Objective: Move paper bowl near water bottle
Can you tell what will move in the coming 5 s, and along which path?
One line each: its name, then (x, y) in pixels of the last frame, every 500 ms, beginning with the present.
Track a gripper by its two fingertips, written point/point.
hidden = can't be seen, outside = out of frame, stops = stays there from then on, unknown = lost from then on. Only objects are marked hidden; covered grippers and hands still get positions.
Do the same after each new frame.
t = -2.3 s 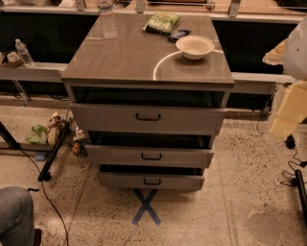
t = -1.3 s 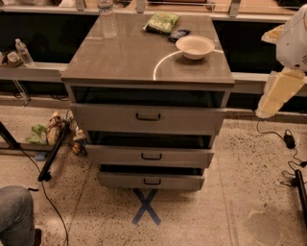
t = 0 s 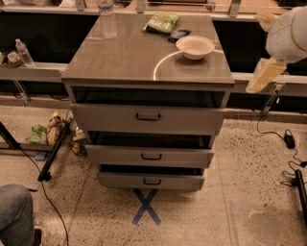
robot gripper: (256, 16)/(249, 91) (248, 8)/(240, 81) (234, 7)/(225, 76) (232, 6)/(222, 75) (228, 3)/(219, 71) (218, 15)/(213, 56) (212, 22)/(209, 54) (208, 29)/(206, 58) (204, 35)/(203, 63) (201, 40)/(200, 60) (198, 46)/(196, 57)

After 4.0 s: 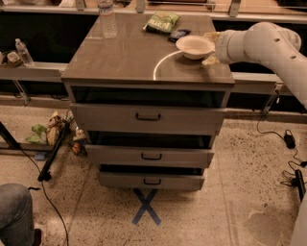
white paper bowl: (195, 47) (193, 46) (191, 45) (186, 45) (176, 46) (162, 46) (146, 46) (144, 46) (143, 44) (143, 46) (142, 46)
robot gripper: (204, 35)/(203, 63) (201, 40)/(200, 60) (198, 46)/(196, 57) (193, 49)/(192, 55) (184, 44)/(183, 48) (169, 38)/(169, 42) (150, 37)/(150, 42) (142, 38)/(142, 43) (136, 37)/(136, 42) (130, 33)/(130, 37) (133, 32)/(134, 37)

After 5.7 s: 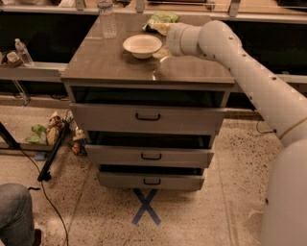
white paper bowl: (142, 46) (142, 46) (142, 46) (142, 46) (140, 44) (135, 39) (125, 30) (119, 28) (116, 28) (116, 33) (116, 38)
robot gripper: (151, 25)/(153, 56) (160, 17)/(160, 68) (162, 20)/(160, 68) (151, 22)/(153, 63) (146, 30)/(147, 53) (139, 38)/(140, 43) (131, 37)/(131, 43) (125, 34)/(126, 41) (123, 35)/(124, 41) (122, 30)/(125, 48) (120, 26)/(126, 54)

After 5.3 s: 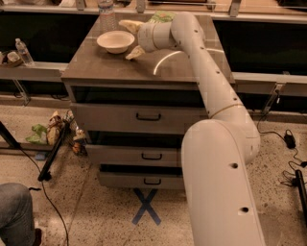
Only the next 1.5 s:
robot gripper: (119, 23)/(127, 58) (121, 19)/(128, 58) (121, 28)/(127, 56) (143, 28)/(145, 38)

